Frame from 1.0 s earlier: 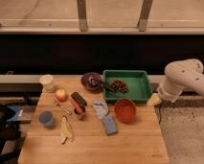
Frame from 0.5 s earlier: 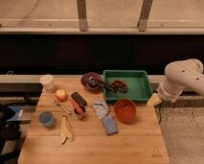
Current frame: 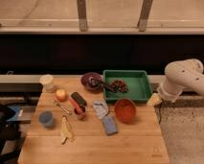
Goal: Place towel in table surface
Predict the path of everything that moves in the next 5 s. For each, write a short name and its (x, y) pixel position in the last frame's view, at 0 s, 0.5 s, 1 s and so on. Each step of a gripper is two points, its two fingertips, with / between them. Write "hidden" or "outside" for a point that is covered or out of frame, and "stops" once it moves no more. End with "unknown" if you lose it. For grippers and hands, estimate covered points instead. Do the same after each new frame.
robot's right gripper: (151, 105)/(173, 100) (151, 105)/(173, 100) (151, 105)/(172, 100) (146, 105)/(166, 98) (123, 103)/(141, 92) (105, 103)/(121, 88) (104, 104)/(120, 90) (96, 108)/(110, 94) (94, 113)/(108, 101) (91, 114)/(105, 103) (97, 114)/(112, 105)

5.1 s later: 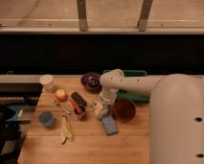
light blue-gray towel: (100, 109) (99, 109) (95, 110) (94, 109) (96, 99) (98, 87) (96, 92) (92, 99) (88, 109) (89, 112) (91, 113)
robot's right gripper: (98, 114)/(112, 105) (99, 113)/(109, 107) (101, 110)/(103, 109) (101, 108)/(102, 107) (103, 98)/(103, 98) (105, 88)/(106, 87) (103, 91)/(104, 90) (98, 98)/(99, 97) (93, 106)/(94, 105) (93, 111)/(98, 108) (91, 113)/(104, 104)

